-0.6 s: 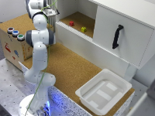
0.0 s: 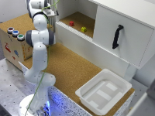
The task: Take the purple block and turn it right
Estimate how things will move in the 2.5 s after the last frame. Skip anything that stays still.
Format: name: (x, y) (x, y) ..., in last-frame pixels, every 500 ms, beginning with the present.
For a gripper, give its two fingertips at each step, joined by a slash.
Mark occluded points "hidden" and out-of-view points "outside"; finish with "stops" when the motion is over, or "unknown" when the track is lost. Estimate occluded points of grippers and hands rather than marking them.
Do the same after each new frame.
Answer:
gripper: (45, 20)/(42, 20) (43, 22)/(40, 21) (42, 23)/(40, 21) (43, 24)/(42, 22) (45, 20)/(40, 17) (41, 18)/(35, 15)

